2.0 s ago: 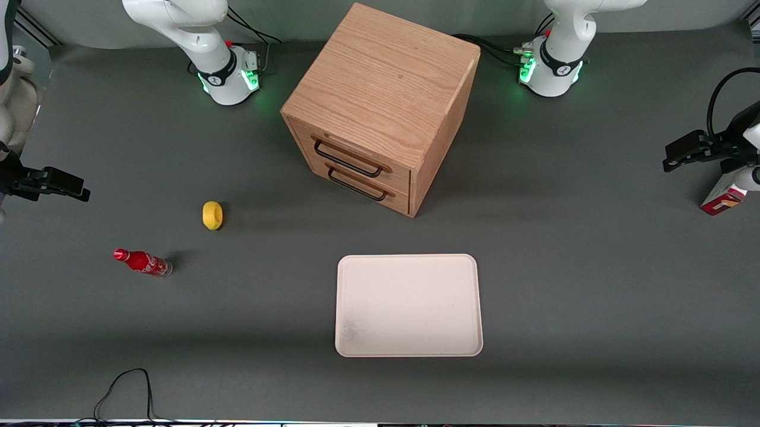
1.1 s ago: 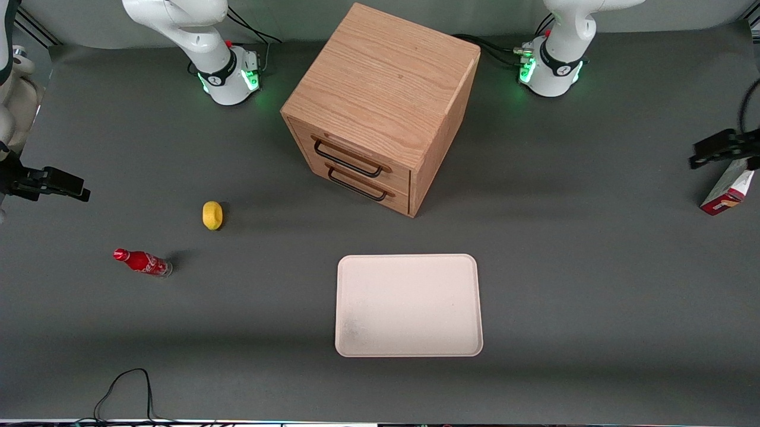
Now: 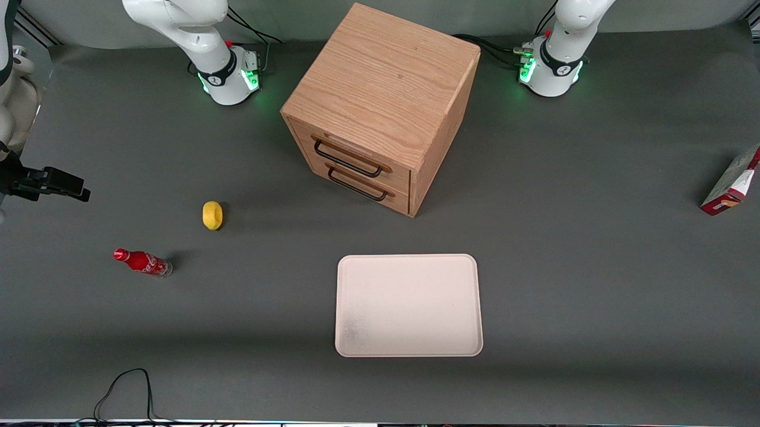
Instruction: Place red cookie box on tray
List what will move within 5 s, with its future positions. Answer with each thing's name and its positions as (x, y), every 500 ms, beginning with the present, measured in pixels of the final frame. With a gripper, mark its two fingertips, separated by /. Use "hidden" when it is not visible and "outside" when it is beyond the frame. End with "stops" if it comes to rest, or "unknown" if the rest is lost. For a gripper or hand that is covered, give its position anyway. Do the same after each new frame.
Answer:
red cookie box: (733, 183) (733, 183) (733, 183) (733, 183) (733, 183) (733, 183) (733, 184) (740, 188) (755, 193) hidden hidden
gripper: outside outside outside (754, 138)/outside (742, 147)/outside (734, 161)/outside (740, 171)/(752, 179) (757, 178)/(757, 179) outside outside outside

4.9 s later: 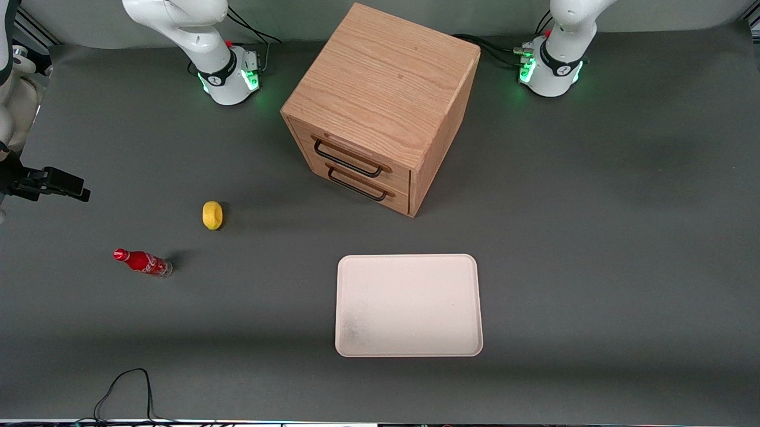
red cookie box: hidden hidden hidden (513, 231) (475, 249) (473, 276) (472, 292) stops
gripper: outside (751, 191)/(753, 191) (611, 214)/(612, 214) (514, 233)/(516, 233) (476, 248)/(478, 247) (474, 280)/(475, 280) (471, 294)/(472, 294) (468, 298)/(469, 298) (460, 299)/(477, 298) (457, 299)/(495, 295) (500, 252)/(547, 244)

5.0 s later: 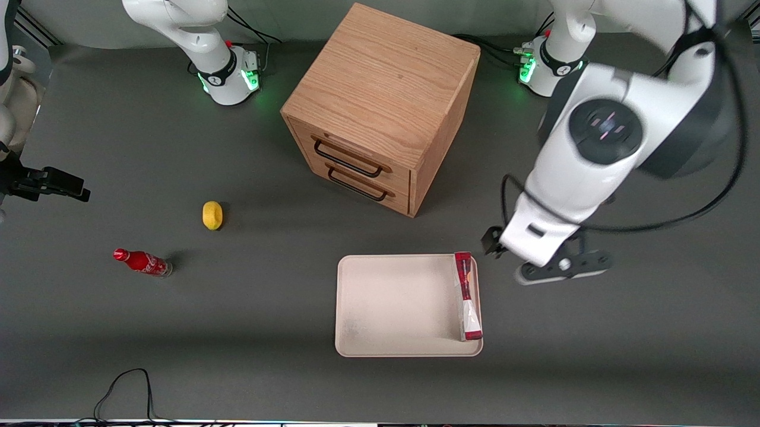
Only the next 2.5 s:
gripper: (500, 252)/(547, 245) (584, 213)/(636, 210) (665, 176)/(719, 176) (659, 177)/(712, 177) stops

